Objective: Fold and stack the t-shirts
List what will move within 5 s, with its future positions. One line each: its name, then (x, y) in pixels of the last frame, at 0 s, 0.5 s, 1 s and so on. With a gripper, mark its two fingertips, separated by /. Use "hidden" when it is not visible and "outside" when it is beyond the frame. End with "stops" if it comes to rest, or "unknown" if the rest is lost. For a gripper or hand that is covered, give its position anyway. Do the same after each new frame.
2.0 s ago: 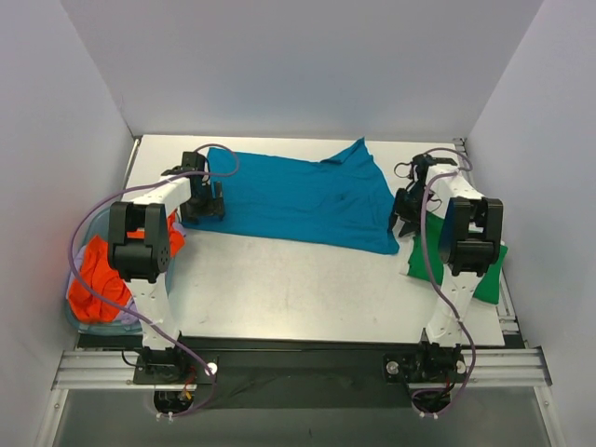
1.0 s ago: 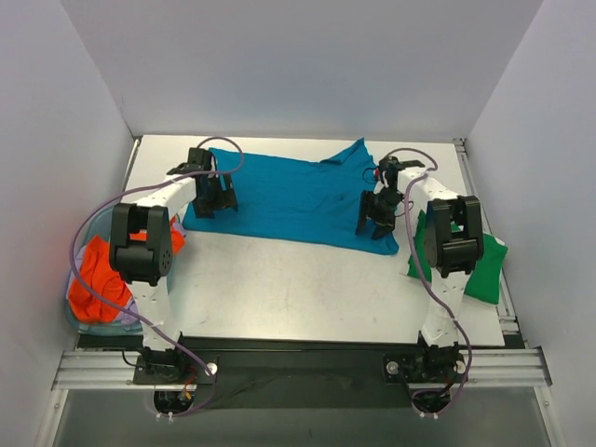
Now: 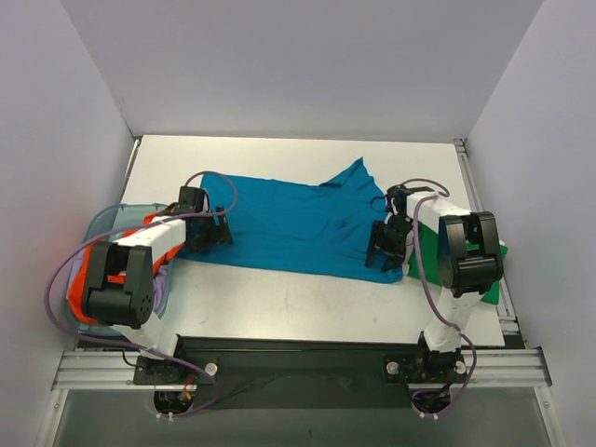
teal t-shirt: (297, 226) (297, 243) (297, 249) (297, 249) (297, 249) (297, 249) (297, 248) (298, 247) (298, 247) (298, 246) (300, 234)
robot's left gripper: (208, 251)/(231, 243) (204, 269)/(227, 261) (202, 254)/(226, 246) (212, 211)/(235, 202) (208, 200)/(230, 190) (203, 200)/(225, 191) (194, 194)/(217, 186) (193, 195)/(208, 190) (196, 192)/(205, 189) (201, 191)/(201, 191) (208, 178)/(208, 178)
robot's right gripper: (368, 265)/(383, 270) (371, 290)/(388, 296) (366, 251)/(385, 258) (360, 190)/(375, 197) (350, 178)/(364, 186) (347, 178)/(358, 184) (356, 178)/(357, 179) (363, 177)/(364, 178) (364, 177)/(366, 178) (365, 177)/(367, 179) (369, 163)/(371, 165)

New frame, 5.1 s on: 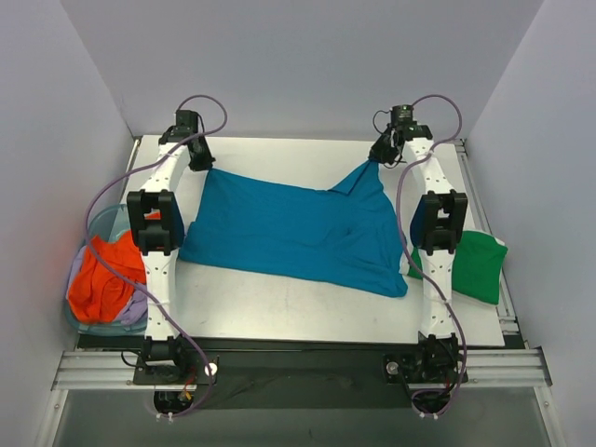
teal t-shirt: (301, 231) (302, 228) (300, 232) (297, 238) (296, 242) stops
robot's left gripper: (210, 169)/(210, 169) (214, 166)/(214, 166) (201, 174)/(201, 174) (198, 188)/(198, 188) (195, 196)/(195, 196) (193, 197)/(203, 194) (233, 198)/(243, 195) (231, 203)/(240, 200) (230, 205)/(239, 201) stops
robot's right gripper: (371, 158)/(373, 159) (376, 153)/(378, 155) (372, 182)/(374, 184) (371, 199)/(373, 201) (370, 219)/(372, 221) (369, 235)/(372, 236) (367, 244)/(372, 247) (325, 227)/(339, 226) (324, 247)/(334, 246) (328, 251)/(339, 249) (335, 254)/(339, 253)

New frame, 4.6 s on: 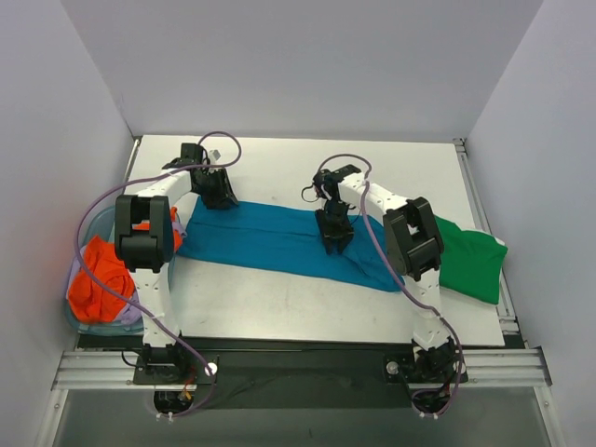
robot's left gripper: (229, 208)/(238, 204) (228, 210)/(237, 206) (228, 210)/(237, 206) (228, 210)/(237, 206) (228, 210)/(237, 206) (228, 210)/(237, 206) (227, 210)/(236, 206) (225, 210)/(234, 206) (224, 208)/(234, 204) (223, 209)/(232, 204) (215, 208)/(226, 204)
robot's right gripper: (329, 253)/(339, 252) (335, 253)/(338, 253) (332, 254)/(335, 254) (331, 255)/(337, 255) (330, 254)/(332, 254) (317, 255)/(320, 256) (321, 244)/(338, 249) (376, 230)/(394, 234) (384, 232)/(395, 235) (389, 234)/(392, 234) (384, 210)/(389, 212)

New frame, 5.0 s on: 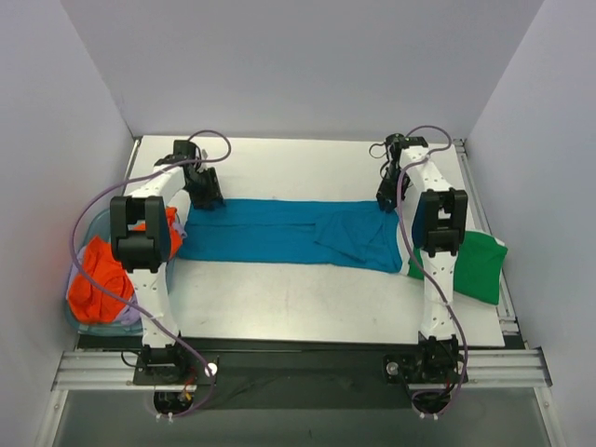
teal t-shirt: (295, 233) (295, 233) (295, 233) (292, 228) (293, 227) (300, 238) (308, 250) (310, 252) (310, 252) (312, 249) (318, 244)
robot's left gripper: (213, 208)/(225, 204) (236, 203)/(247, 200) (237, 216)/(247, 212) (232, 219)/(242, 215) (230, 221)/(240, 218) (237, 241)/(247, 237) (267, 267)/(278, 265) (265, 271)/(278, 270) (273, 290)/(285, 291) (283, 289)/(295, 290) (304, 285)/(315, 284)
robot's right gripper: (383, 209)/(389, 211) (371, 196)/(390, 205) (344, 230)/(363, 236) (344, 226)/(360, 232) (340, 196)/(355, 206) (342, 185)/(356, 197) (348, 184)/(363, 195) (354, 180)/(371, 189) (344, 208)/(363, 215) (344, 207)/(361, 215) (337, 191)/(353, 200)

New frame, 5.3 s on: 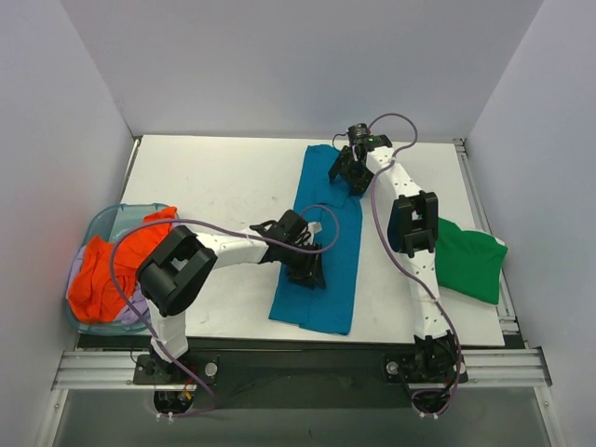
robot's left gripper: (314, 287)/(325, 286) (289, 257)/(300, 258) (258, 299)/(270, 299) (255, 307)/(267, 306) (256, 308)/(267, 307) (258, 313)/(269, 313) (263, 317)/(275, 316) (274, 319)/(274, 319) (271, 322)/(271, 322) (268, 314)/(268, 314) (280, 292)/(280, 292)
robot's right gripper: (331, 183)/(350, 194) (337, 171)/(357, 182) (339, 300)/(358, 304) (346, 330)/(359, 335) (343, 332)/(353, 336) (342, 332)/(348, 334) (343, 333)/(347, 334) (344, 333)/(347, 334) (343, 339)/(346, 339) (342, 329)/(345, 330) (352, 296)/(355, 297)

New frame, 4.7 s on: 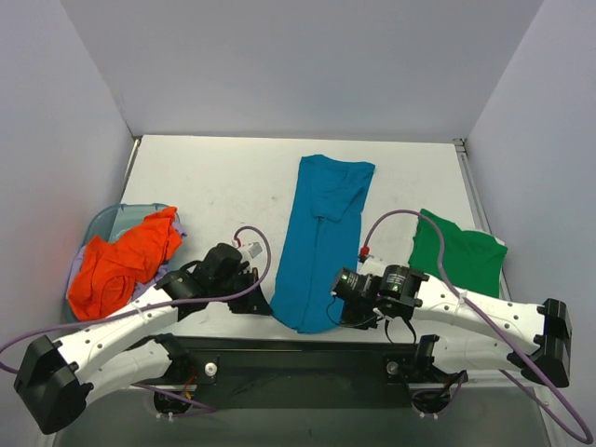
teal t-shirt: (323, 244) (325, 227) (326, 222) (327, 218) (327, 216) (327, 216) (327, 216) (327, 217) (327, 217) (327, 218) (328, 222)
robot's left gripper: (271, 312)/(271, 312) (285, 279)/(285, 279) (294, 240)/(294, 240) (296, 219)/(296, 219) (280, 225)/(296, 222) (269, 263)/(283, 261) (269, 268)/(283, 266) (273, 268)/(285, 267) (279, 267)/(287, 266) stops
robot's right gripper: (343, 322)/(346, 323) (354, 283)/(358, 285) (357, 250)/(360, 252) (360, 231)/(363, 232) (351, 221)/(372, 227) (351, 270)/(364, 274) (350, 275)/(359, 278) (351, 278)/(358, 281) (351, 278)/(357, 280) (352, 279)/(355, 280) (355, 282)/(359, 283)

